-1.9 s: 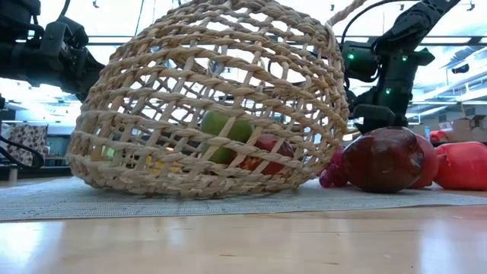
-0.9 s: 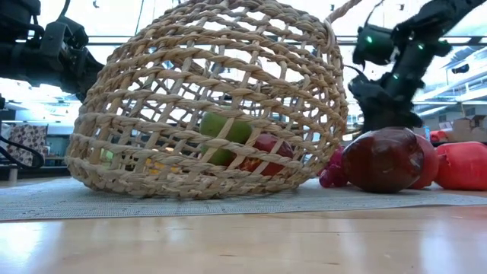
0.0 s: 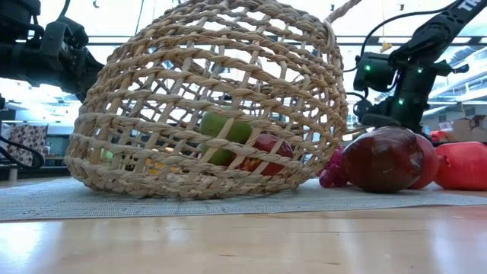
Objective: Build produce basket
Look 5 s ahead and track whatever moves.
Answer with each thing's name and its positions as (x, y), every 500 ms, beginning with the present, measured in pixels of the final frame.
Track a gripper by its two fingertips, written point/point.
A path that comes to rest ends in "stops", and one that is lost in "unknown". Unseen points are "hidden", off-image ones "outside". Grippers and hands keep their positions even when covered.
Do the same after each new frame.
green pear: hidden hidden hidden (361, 110) (352, 87) (336, 48) (323, 15) (322, 8) (304, 13) (291, 21) (305, 11)
robot's right gripper: (374, 171)/(392, 174) (378, 173)/(396, 175) (387, 182)/(398, 181) (354, 135)/(361, 139) (325, 67)/(327, 76) (317, 22)/(315, 34) (312, 6)/(310, 19) outside (292, 9)/(292, 15) (291, 2)/(289, 12) outside

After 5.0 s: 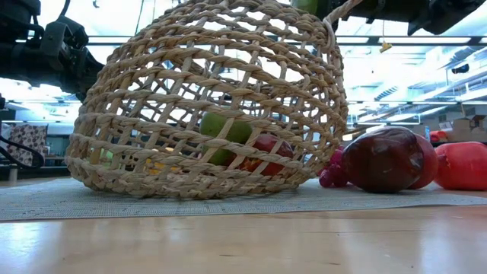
green pear: (305, 11) (298, 14) (296, 18) (293, 17) (291, 22) (289, 29) (269, 27) (254, 50) (252, 75) (260, 90) (261, 127)
robot's right gripper: outside outside/(285, 2) (282, 6)/(282, 3) (282, 15)/(282, 5) (282, 11)/(282, 15) (281, 15)/(284, 31) (258, 19)/(261, 35) (234, 39)/(238, 53) (244, 74)/(246, 85) (256, 95)/(260, 97) (254, 84)/(259, 87)

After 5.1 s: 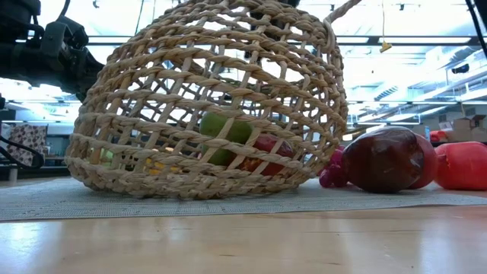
red pomegranate: (411, 161) (411, 161) (411, 161) (411, 161) (411, 161) (411, 161) (410, 157) (400, 151) (389, 128) (365, 71) (353, 41)
robot's right gripper: (248, 57)/(254, 63) (296, 18)/(300, 30) (357, 73)/(363, 83) (365, 113)/(370, 129) (372, 127)/(376, 140) (380, 153)/(384, 166) (381, 153)/(381, 165) (366, 139)/(369, 152) (363, 124)/(367, 138) (340, 60)/(349, 75) (332, 15)/(334, 45)

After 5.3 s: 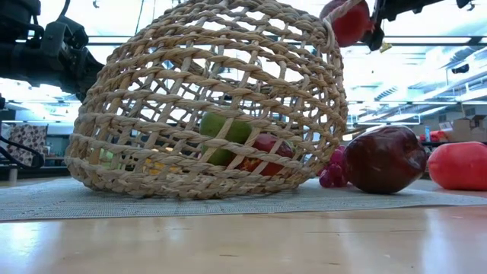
red pomegranate: (345, 22) (330, 6) (306, 3) hidden hidden hidden (268, 3) (266, 16) (254, 40) (241, 63) (227, 100)
robot's right gripper: outside/(329, 33) outside/(321, 12) outside/(288, 15) outside outside outside outside outside/(256, 17) (232, 35)/(240, 55) (210, 64)/(216, 76) (212, 74)/(215, 80)

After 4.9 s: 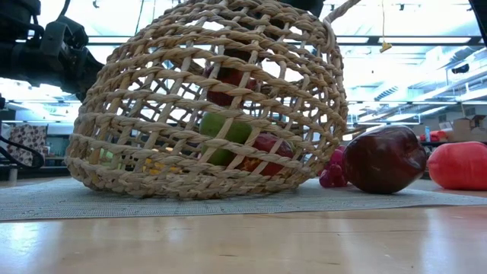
green pear: (262, 140) (241, 131) (237, 130) (232, 135) (221, 146) (221, 146) (221, 146) (221, 146) (220, 148) stops
red pomegranate: (231, 82) (213, 155) (200, 153) (179, 152) (164, 152) (164, 152) (164, 152) (164, 152) (161, 152) stops
green apple: (226, 137) (226, 137) (226, 137) (223, 140) (209, 151) stops
small red fruit: hidden (207, 157) (185, 156) (144, 155) (122, 155) (122, 155) (122, 155) (122, 155) (119, 154) stops
robot's right gripper: (212, 74)/(215, 80) (211, 67)/(214, 74) (233, 20)/(236, 32) (270, 15)/(273, 28) (292, 78)/(299, 84) (286, 114)/(292, 124) (259, 122)/(263, 133) (246, 132)/(250, 143) (245, 147)/(253, 154) (252, 155)/(259, 160) (259, 120)/(269, 128)

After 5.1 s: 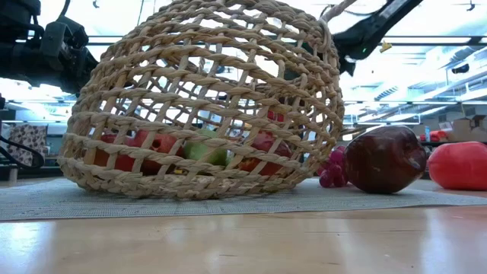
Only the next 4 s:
bright red apple: (277, 111) (292, 50) (305, 1) (307, 0) (313, 1) (315, 2) (314, 5) (297, 16) (286, 22)
robot's right gripper: (262, 106)/(272, 116) (282, 8)/(279, 34) outside outside outside outside outside (286, 6)/(279, 22) outside/(280, 16)

